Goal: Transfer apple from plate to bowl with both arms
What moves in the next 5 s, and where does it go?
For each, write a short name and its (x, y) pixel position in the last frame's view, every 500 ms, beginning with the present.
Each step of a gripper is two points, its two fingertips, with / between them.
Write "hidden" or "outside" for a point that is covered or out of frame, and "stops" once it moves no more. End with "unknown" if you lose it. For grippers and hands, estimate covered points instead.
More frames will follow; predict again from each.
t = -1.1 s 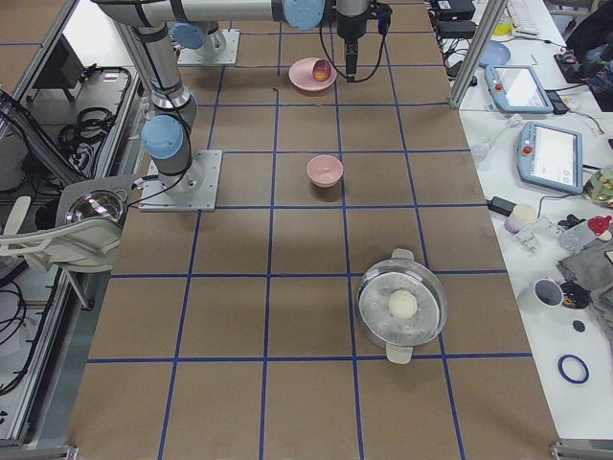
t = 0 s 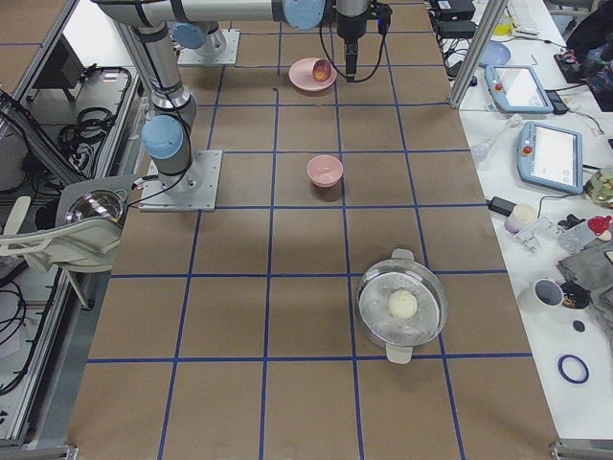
small pink bowl: (325, 171) (325, 171) (325, 171) (325, 171) (325, 171) (325, 171) (325, 171) (325, 171) (326, 172) (327, 172) (331, 155)
right gripper: (351, 81)/(351, 75) (351, 82)/(351, 75) (351, 82)/(351, 76) (351, 84)/(351, 77) (351, 85)/(351, 78) (350, 104)/(351, 97) (348, 138)/(349, 132) (344, 159)/(345, 153) (339, 171)/(340, 165) (334, 183)/(335, 177) (334, 171)/(334, 165)

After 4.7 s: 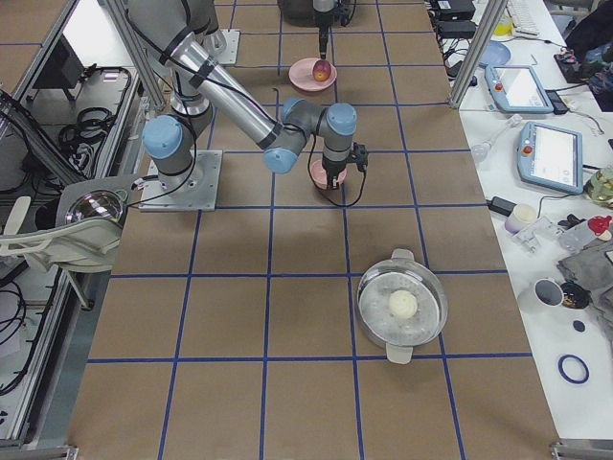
red-yellow apple: (322, 70) hidden hidden hidden hidden hidden (329, 89) (322, 107) (322, 114) stops
small pink bowl: (328, 172) (333, 139) (334, 117) (325, 118) stops
left gripper: (323, 59)/(323, 52) (323, 69)/(323, 60) (323, 75)/(323, 66) (323, 75)/(323, 66) (327, 78)/(327, 70) (334, 83)/(333, 75) (335, 93)/(333, 85) (329, 110)/(327, 101) (332, 107)/(330, 97) (336, 102)/(334, 91) outside
right gripper: (331, 189)/(332, 183) (335, 155)/(336, 150) (335, 132)/(336, 127) (326, 130)/(328, 124) (334, 115)/(335, 109) (351, 93)/(352, 87) (358, 81)/(358, 75) (351, 84)/(351, 77) stops

